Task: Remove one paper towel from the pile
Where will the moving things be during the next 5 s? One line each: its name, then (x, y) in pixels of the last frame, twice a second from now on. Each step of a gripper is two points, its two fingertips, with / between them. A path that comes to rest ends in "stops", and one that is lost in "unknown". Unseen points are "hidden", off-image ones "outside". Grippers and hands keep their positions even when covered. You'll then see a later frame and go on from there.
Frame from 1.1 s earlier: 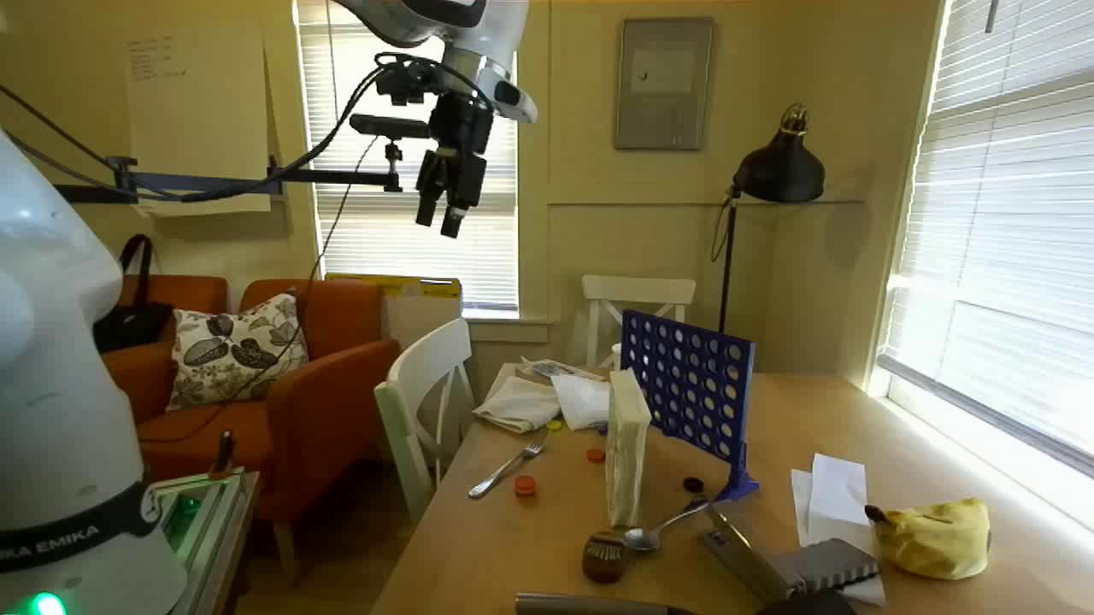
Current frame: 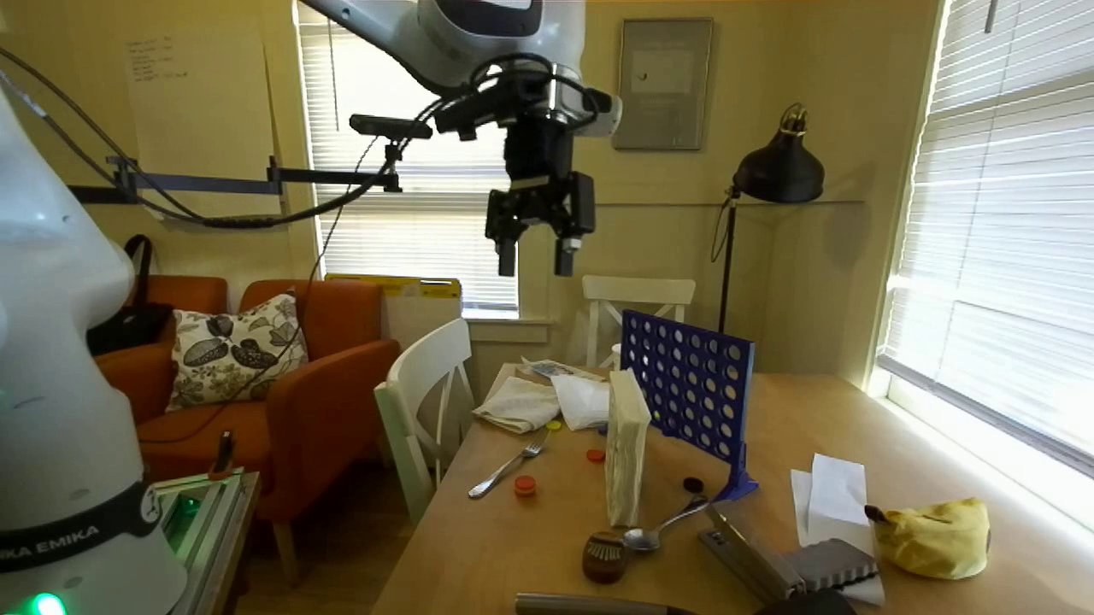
gripper: (565, 275)/(513, 277) (673, 326)/(604, 336) (675, 330)/(606, 338) (668, 342)/(602, 350) (677, 357)/(610, 362) (669, 376)/(615, 374) (669, 392)/(625, 389) (666, 400)/(636, 397) (655, 402)/(639, 399) (645, 401)/(644, 401) (645, 384)/(644, 384)

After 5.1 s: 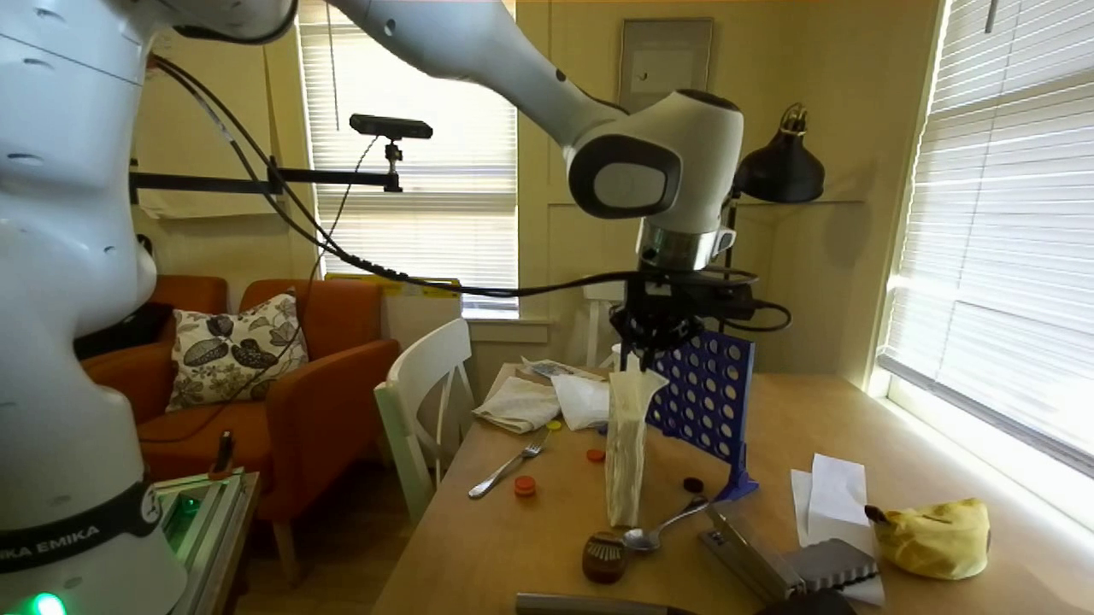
white paper towel: (636, 422) (634, 377) (629, 342) (661, 381) (716, 470) (772, 558) (797, 570) (814, 563) (831, 555) (810, 552) (789, 549)
gripper: (646, 370)/(645, 370) (642, 319)/(641, 319) (632, 280)/(631, 280) (660, 285)/(659, 285) (701, 360)/(699, 360) (768, 489)/(766, 489) (869, 559)/(867, 558) (837, 491)/(835, 490) (799, 478)/(799, 477) (736, 469)/(735, 468) (741, 453)/(712, 444)

